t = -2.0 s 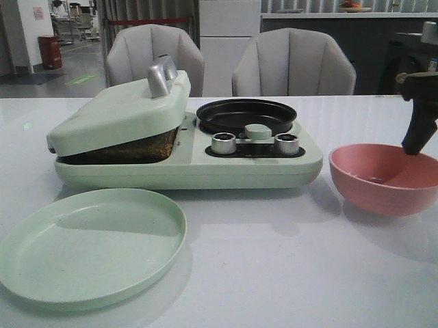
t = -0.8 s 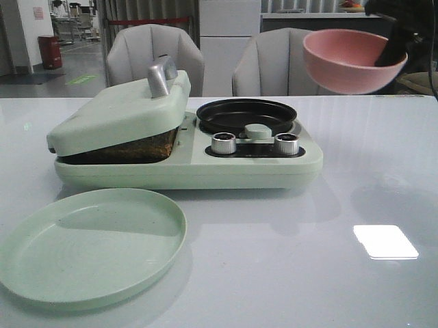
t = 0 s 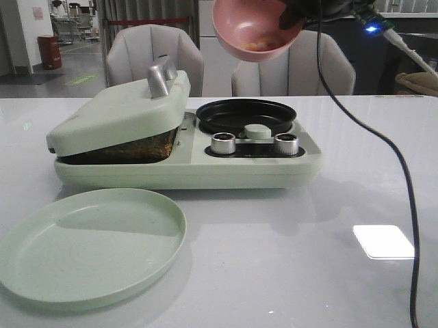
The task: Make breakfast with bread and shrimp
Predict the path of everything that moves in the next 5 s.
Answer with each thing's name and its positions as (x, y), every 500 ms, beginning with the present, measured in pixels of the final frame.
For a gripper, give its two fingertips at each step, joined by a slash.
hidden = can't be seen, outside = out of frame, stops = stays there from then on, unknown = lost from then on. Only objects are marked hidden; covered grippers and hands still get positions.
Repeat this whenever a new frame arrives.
pink bowl: (258, 25) (257, 38) (246, 69) (247, 74) (268, 16) (291, 2) (332, 69) (374, 138) (403, 188) stops
shrimp: (259, 46) (261, 68) (255, 104) (244, 127) stops
robot's right gripper: (284, 22)/(295, 24) (283, 25)/(295, 22) (258, 27)/(268, 19) (262, 48)/(271, 39) (298, 7)/(310, 8) outside (425, 43)/outside (435, 151)/outside (427, 164)/outside (408, 50)/outside outside

